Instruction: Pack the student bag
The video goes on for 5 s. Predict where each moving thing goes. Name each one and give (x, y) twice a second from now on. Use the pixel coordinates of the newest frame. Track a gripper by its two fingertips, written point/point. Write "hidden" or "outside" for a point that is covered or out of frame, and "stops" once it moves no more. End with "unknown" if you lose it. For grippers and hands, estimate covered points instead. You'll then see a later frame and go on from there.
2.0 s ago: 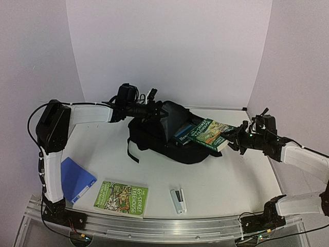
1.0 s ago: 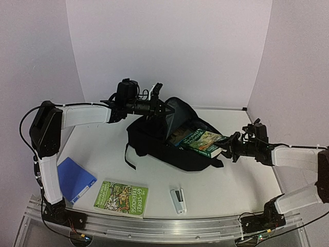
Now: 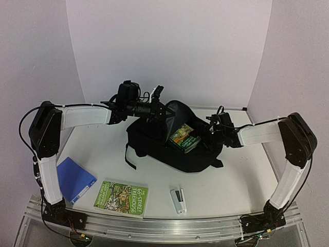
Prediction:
dark green Treehouse book: (181, 136) (181, 136) (180, 135) (176, 134) (174, 134) stops
light green Treehouse book: (121, 199) (121, 199) (121, 199) (121, 199) (121, 199) (121, 199) (121, 199) (122, 199) (123, 198) (128, 193) (132, 189)
robot's left gripper: (175, 114)/(175, 114) (174, 114)/(174, 114) (174, 115)/(174, 115) (174, 116)/(174, 116) (157, 118)/(158, 118) (143, 127)/(149, 122) (115, 141)/(128, 131) (98, 180)/(113, 170) (100, 192)/(115, 183) (106, 194)/(121, 185) (105, 185)/(122, 176)
robot's right gripper: (190, 134)/(198, 144) (196, 136)/(202, 143) (192, 141)/(194, 143) (183, 134)/(185, 135) (186, 132)/(191, 137) (192, 125)/(200, 131) (156, 161)/(168, 161) (139, 192)/(152, 194) (138, 194)/(149, 197) (140, 178)/(150, 181) (140, 165)/(153, 168)

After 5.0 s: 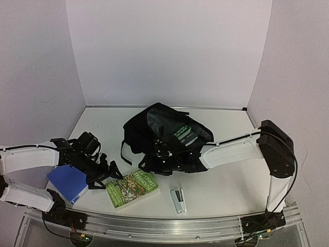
light green Treehouse book: (132, 189) (132, 188) (132, 188) (130, 189) (129, 189) (130, 188) (139, 184) (137, 168) (137, 165) (138, 167) (140, 170)
robot's left gripper: (106, 187)/(122, 178) (112, 172)/(129, 169) (118, 176)/(133, 174) (120, 180)/(134, 178) (120, 182)/(134, 179) (119, 180)/(134, 176) (119, 169)/(132, 162) (129, 166)/(135, 160) (133, 162)/(134, 160) (134, 162)/(135, 161) (137, 166)/(137, 164)
robot's right gripper: (140, 166)/(153, 169) (145, 179)/(158, 185) (145, 191)/(158, 198) (143, 188)/(154, 195) (142, 182)/(149, 188) (144, 181)/(147, 184) (152, 176)/(155, 178) (152, 160)/(154, 162) (155, 154)/(162, 162) (166, 139)/(177, 141) (157, 159)/(164, 157)

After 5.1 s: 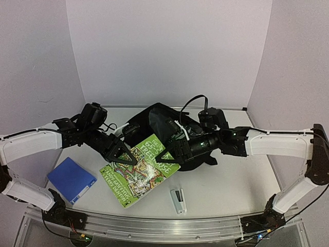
light green Treehouse book: (140, 171) (140, 171) (145, 159) (181, 137) (219, 114) (216, 128) (212, 138) (206, 141) (203, 132) (199, 132) (187, 132)
robot's left gripper: (137, 165)/(136, 163) (137, 165)/(136, 164) (136, 157)/(141, 155) (127, 131)/(137, 127) (139, 124)/(152, 119) (150, 120)/(157, 118) (158, 118)/(158, 118) (168, 110)/(168, 110) (167, 107)/(168, 107) stops
robot's right gripper: (157, 160)/(162, 158) (157, 155)/(157, 155) (163, 146)/(164, 147) (208, 108)/(210, 109) (231, 109)/(234, 112) (231, 121)/(233, 124) (226, 137)/(228, 141) (222, 135)/(224, 139) (219, 128)/(220, 132) (215, 127)/(216, 131) (200, 129)/(201, 133)

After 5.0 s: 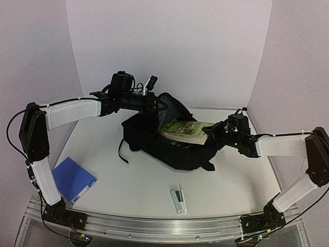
light green Treehouse book: (188, 132) (174, 128) (173, 131) (173, 131) (170, 130) stops
robot's left gripper: (168, 107)/(168, 107) (169, 107)/(169, 107) (169, 108)/(169, 108) (169, 108)/(169, 108) (169, 109)/(169, 109) (167, 108)/(167, 108) (150, 111)/(152, 109) (140, 120)/(149, 112) (92, 143)/(105, 131) (58, 173)/(68, 158) (48, 187)/(55, 170)
robot's right gripper: (203, 129)/(205, 133) (182, 124)/(184, 130) (191, 124)/(196, 136) (188, 134)/(192, 140) (182, 135)/(184, 137) (176, 129)/(178, 132) (191, 117)/(195, 123) (207, 107)/(213, 114) (197, 116)/(204, 122) (195, 117)/(202, 123) (194, 120)/(201, 126)

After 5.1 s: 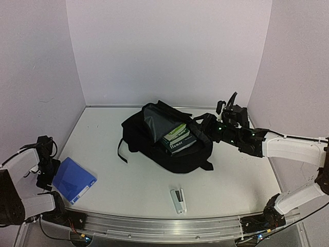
blue folder: (71, 180) (72, 179) (78, 175) (98, 168) (117, 169) (117, 169) (117, 169) (117, 169) (117, 169) (117, 169) (113, 164)
robot's left gripper: (48, 189)/(54, 171) (54, 193)/(58, 175) (59, 177)/(64, 166) (81, 167)/(88, 158) (97, 168)/(107, 159) (95, 172)/(105, 163) (98, 174)/(105, 167) (99, 173)/(105, 168) (99, 174)/(106, 169) (100, 173)/(102, 172) (98, 160)/(98, 160)
robot's right gripper: (194, 120)/(201, 126) (195, 119)/(203, 126) (195, 120)/(202, 127) (192, 122)/(200, 129) (180, 132)/(188, 137) (141, 162)/(150, 164) (134, 171)/(142, 174) (131, 172)/(139, 174) (128, 173)/(136, 175) (129, 173)/(136, 175) (130, 169)/(140, 173)

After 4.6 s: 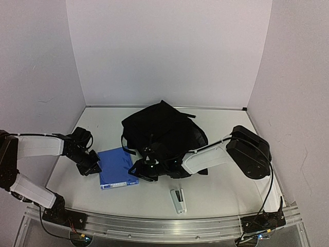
blue folder: (117, 168) (112, 162) (111, 151) (111, 139) (110, 127) (119, 128) (123, 130) (157, 121) (195, 109) (231, 99) (234, 104)
robot's left gripper: (100, 171)/(101, 170) (97, 158)/(97, 158) (88, 145)/(88, 145) (91, 132)/(91, 132) (96, 122)/(96, 122) (105, 125)/(105, 125) (110, 130)/(110, 129) (102, 134)/(110, 117) (112, 122)/(128, 117) (160, 130)/(176, 139) (178, 141)/(192, 156)
robot's right gripper: (129, 173)/(137, 175) (130, 164)/(142, 169) (135, 143)/(146, 155) (129, 140)/(136, 156) (121, 144)/(128, 161) (122, 135)/(126, 150) (132, 132)/(133, 139) (138, 123)/(138, 126) (185, 92)/(187, 95) (232, 96)/(234, 99) (236, 102)/(238, 104)

